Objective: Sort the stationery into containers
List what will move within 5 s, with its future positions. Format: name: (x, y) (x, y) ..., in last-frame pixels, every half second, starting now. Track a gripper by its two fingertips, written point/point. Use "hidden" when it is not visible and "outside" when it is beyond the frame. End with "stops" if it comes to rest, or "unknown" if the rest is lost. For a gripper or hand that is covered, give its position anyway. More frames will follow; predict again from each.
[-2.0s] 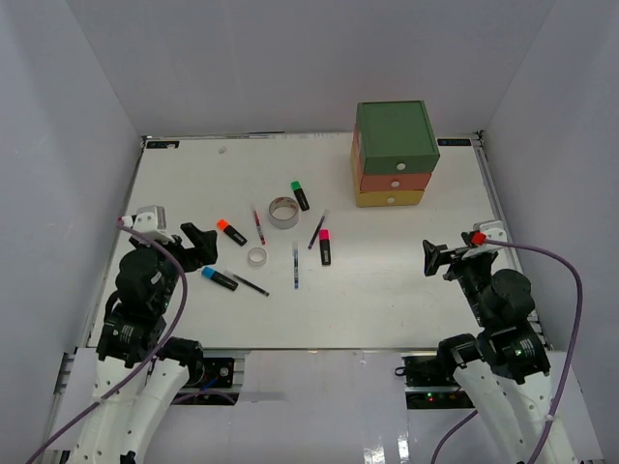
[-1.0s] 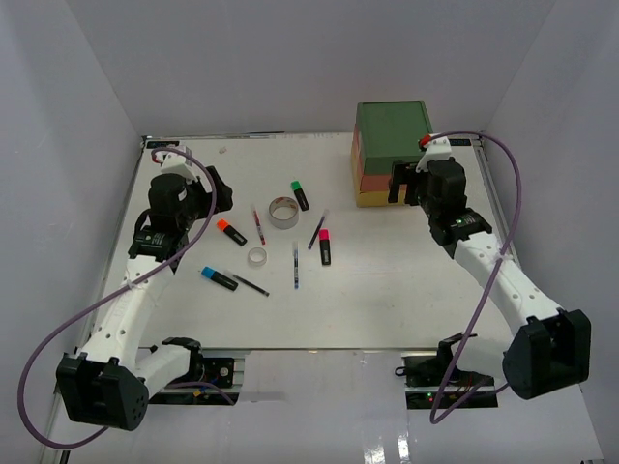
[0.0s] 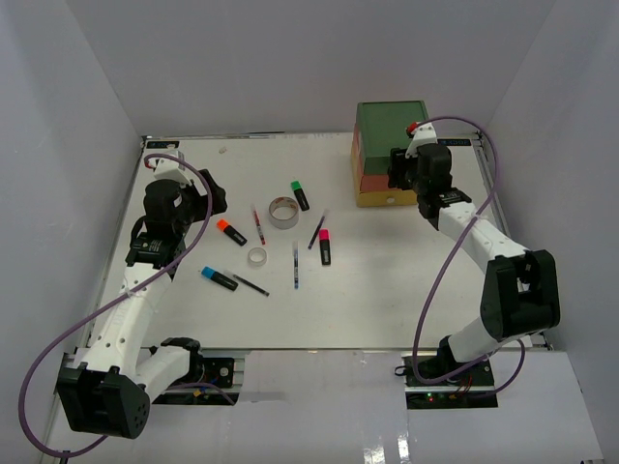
green drawer: (397, 142) (397, 142) (397, 142) (400, 153) (402, 167) stops
pink-capped highlighter: (325, 247) (325, 247) (325, 247) (325, 247) (325, 247) (325, 247) (325, 247) hidden (325, 247) (326, 247) (329, 227)
purple pen: (318, 230) (318, 230) (318, 230) (318, 230) (318, 230) (318, 230) (318, 230) hidden (318, 230) (309, 227) (307, 224)
robot's right gripper: (390, 170)/(408, 167) (391, 169)/(406, 167) (396, 168)/(403, 167) (402, 181)/(409, 180) (405, 197)/(412, 196) (398, 205)/(419, 202) (364, 218)/(391, 209) (315, 256)/(339, 244) (319, 252)/(337, 246) (323, 249)/(331, 247) (323, 227)/(331, 223)

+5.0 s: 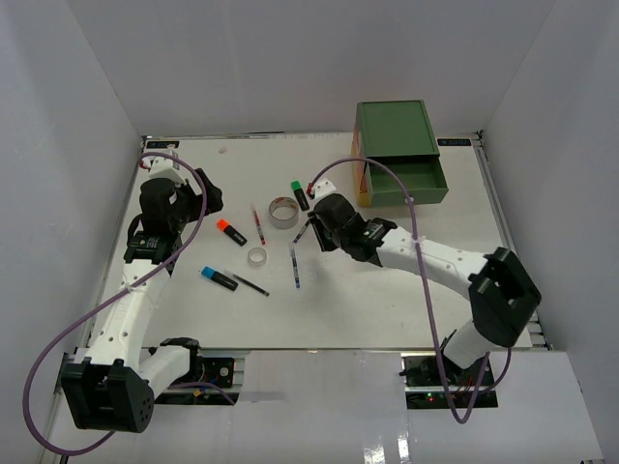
pink-capped highlighter: (324, 233) (384, 172) (412, 164) (393, 172) (379, 177) stops
blue-capped highlighter: (220, 278) (220, 278) (220, 278) (220, 278) (220, 278) (220, 278) (220, 278) (220, 278) (219, 280) (215, 283) (220, 251)
robot's left gripper: (189, 199)/(218, 190) (192, 200)/(221, 191) (193, 200)/(222, 191) (192, 200)/(222, 191) (192, 199)/(221, 191) (189, 200)/(218, 190) (184, 258)/(210, 240) (195, 287)/(216, 265) (201, 289)/(216, 272) (205, 282)/(211, 274) (209, 251)/(216, 245)
robot's right gripper: (321, 236)/(329, 231) (378, 178)/(388, 177) (408, 168)/(418, 172) (403, 164)/(411, 171) (390, 162)/(408, 175) (305, 194)/(328, 183) (283, 255)/(300, 238) (308, 266)/(327, 246) (318, 269)/(342, 247) (324, 268)/(348, 246) (311, 274)/(332, 250)

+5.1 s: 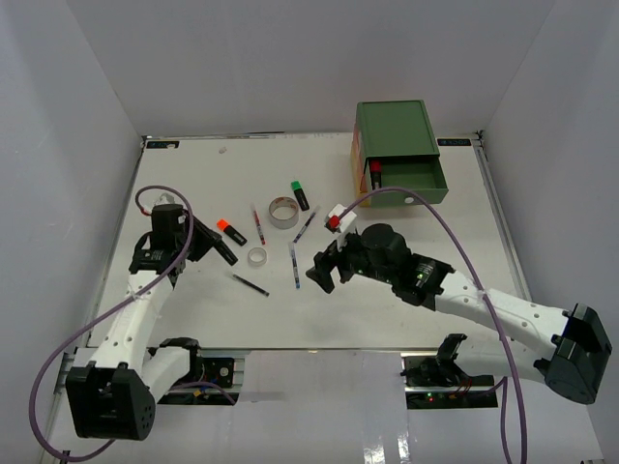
blue-capped highlighter: (221, 246) (239, 222) (242, 217) (246, 217) (253, 216) (340, 181) (413, 158) (407, 172) (402, 185) stops
robot's left gripper: (213, 242)/(219, 236) (232, 211)/(238, 208) (237, 205)/(242, 204) (240, 206)/(246, 205) (233, 206)/(252, 204) (210, 214)/(236, 202) (199, 230)/(227, 218) (198, 230)/(226, 218) (200, 234)/(227, 221) (206, 236)/(231, 220) (214, 234)/(234, 221)
robot's right gripper: (306, 273)/(326, 249) (265, 247)/(287, 224) (240, 239)/(259, 219) (238, 226)/(244, 220) (249, 224)/(253, 221) (334, 182)/(338, 182) (407, 158)/(411, 161) (398, 163)/(408, 171) (391, 160)/(418, 173) (397, 193)/(427, 195) (390, 213)/(418, 213)

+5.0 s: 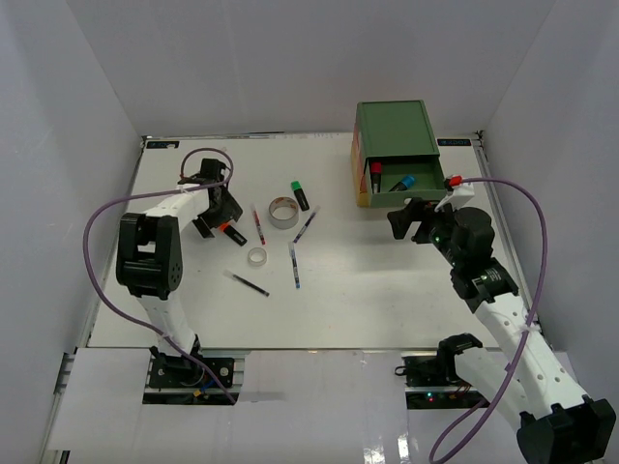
orange-capped highlighter: (232, 232) (232, 233) (236, 232) (258, 211) (266, 213) (271, 213) (279, 208) (361, 174) (408, 160) (404, 167) (396, 170)
robot's left gripper: (213, 235)/(234, 221) (218, 233)/(233, 224) (225, 231)/(233, 226) (252, 205)/(260, 201) (268, 207)/(275, 205) (266, 205)/(274, 203) (261, 206)/(278, 202) (231, 193)/(261, 185) (221, 219)/(252, 213) (221, 219)/(251, 212) (235, 199)/(264, 191)
robot's right gripper: (390, 213)/(418, 212) (389, 217)/(417, 215) (379, 220)/(406, 214) (311, 239)/(333, 220) (268, 239)/(291, 220) (265, 228)/(279, 219) (273, 220)/(276, 218) (341, 190)/(346, 190) (403, 166)/(407, 169) (388, 167)/(409, 182) (391, 164)/(422, 168)

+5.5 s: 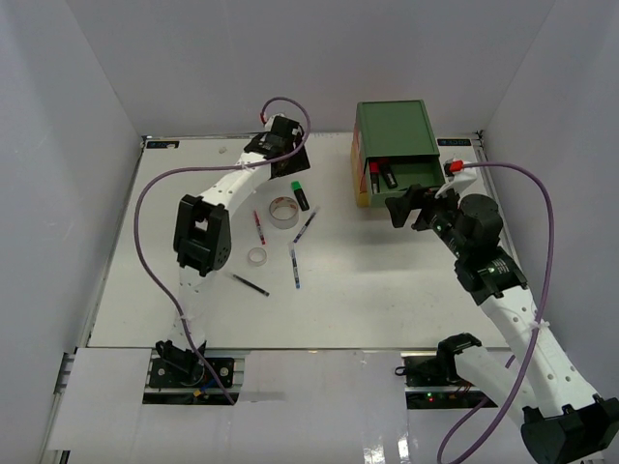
green-capped highlighter: (300, 195) (300, 195) (295, 196) (305, 189) (313, 177) (312, 187) (311, 189) (342, 184) (383, 177) (406, 179) (407, 178)
robot's left gripper: (279, 174)/(303, 167) (285, 190)/(304, 186) (290, 190)/(298, 189) (300, 178)/(309, 175) (311, 163)/(319, 161) (311, 177)/(319, 176) (308, 175)/(316, 175) (286, 177)/(315, 176) (236, 190)/(267, 186) (230, 199)/(262, 196) (228, 198)/(260, 196)
robot's right gripper: (387, 198)/(417, 194) (383, 210)/(412, 204) (383, 213)/(411, 207) (381, 213)/(408, 206) (336, 206)/(362, 195) (302, 201)/(327, 193) (304, 196)/(307, 195) (333, 180)/(337, 180) (399, 165)/(403, 167) (394, 167)/(412, 175) (399, 205)/(421, 205)

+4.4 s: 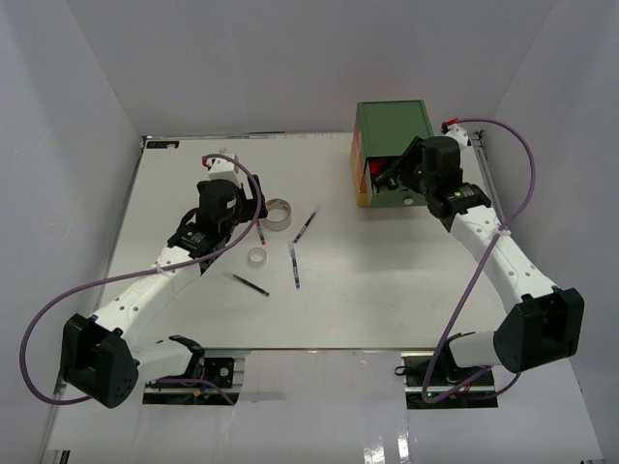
green drawer: (403, 172) (403, 172) (403, 172) (399, 158) (395, 144) stops
robot's right gripper: (394, 165)/(410, 174) (402, 196)/(424, 197) (391, 207)/(411, 205) (387, 184)/(408, 183) (381, 172)/(401, 171) (379, 167)/(402, 164) (384, 175)/(410, 172) (384, 191)/(414, 194) (384, 193)/(407, 198) (383, 184)/(401, 189) (385, 181)/(400, 185)

